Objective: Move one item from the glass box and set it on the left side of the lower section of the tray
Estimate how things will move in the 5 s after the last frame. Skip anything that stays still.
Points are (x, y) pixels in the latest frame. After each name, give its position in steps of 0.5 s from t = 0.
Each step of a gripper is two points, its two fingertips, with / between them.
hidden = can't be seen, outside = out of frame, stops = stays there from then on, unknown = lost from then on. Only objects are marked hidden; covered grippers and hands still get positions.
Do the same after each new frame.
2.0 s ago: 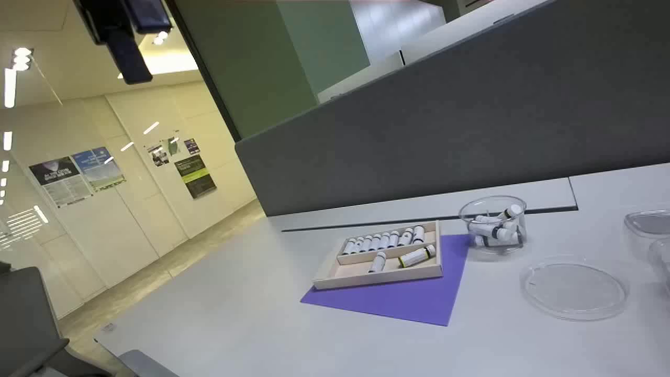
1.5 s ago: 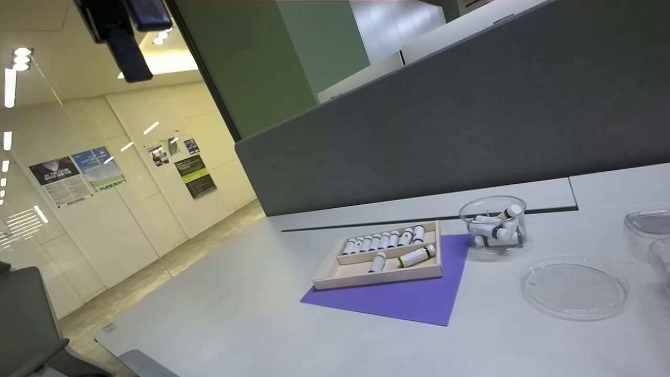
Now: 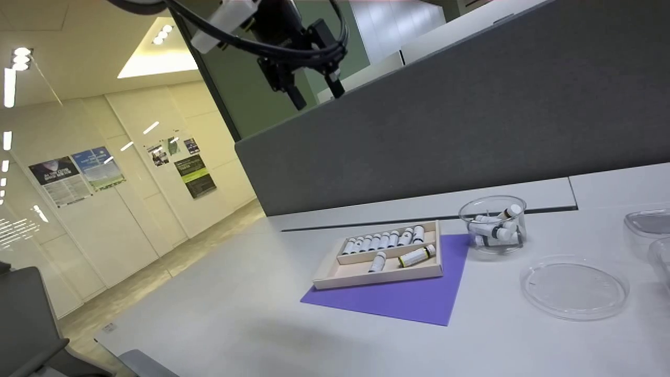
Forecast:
gripper: (340, 94)/(305, 106) (348, 97)/(313, 108) (350, 103)/(315, 114) (378, 149)/(342, 156) (446, 143)/(401, 155) (610, 108)/(529, 137) outside/(597, 118) outside/(613, 133) outside outside outside

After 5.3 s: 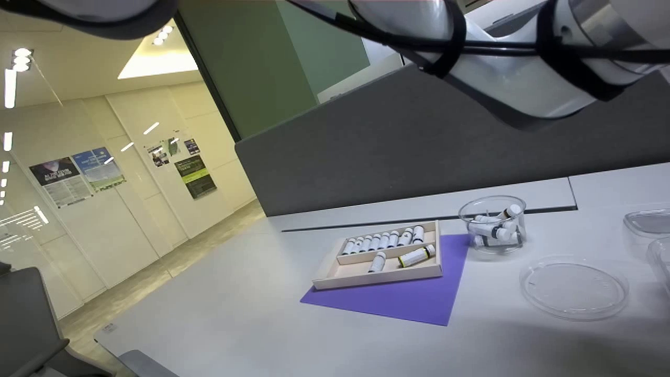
white vial with dark cap: hidden hidden hidden hidden hidden hidden hidden (654, 167) (594, 178) (519, 193) (450, 208)
gripper: outside outside outside outside outside outside outside outside (534, 179)/(523, 186) (453, 208)/(445, 215) (459, 208)/(452, 214)

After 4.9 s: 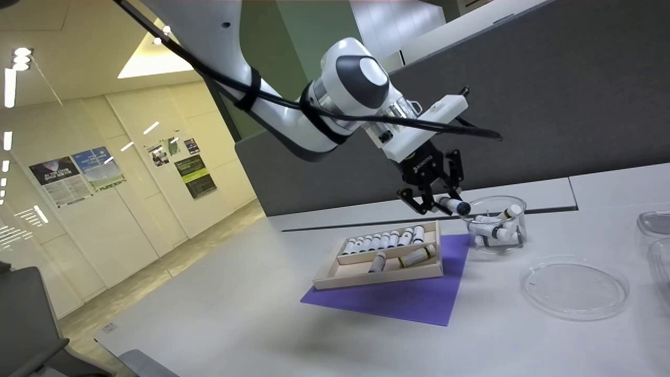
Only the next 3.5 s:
white vial with dark cap: (453, 205) (428, 227) (392, 243) (367, 251) (365, 253) (361, 255) (353, 258) (345, 261)
gripper: (459, 208)/(452, 214) (443, 226)/(436, 232) (398, 253)/(390, 257) (376, 257)/(368, 261) (376, 260)/(368, 263) (377, 260)/(368, 263) (369, 261)/(361, 263) (356, 271)/(349, 273)

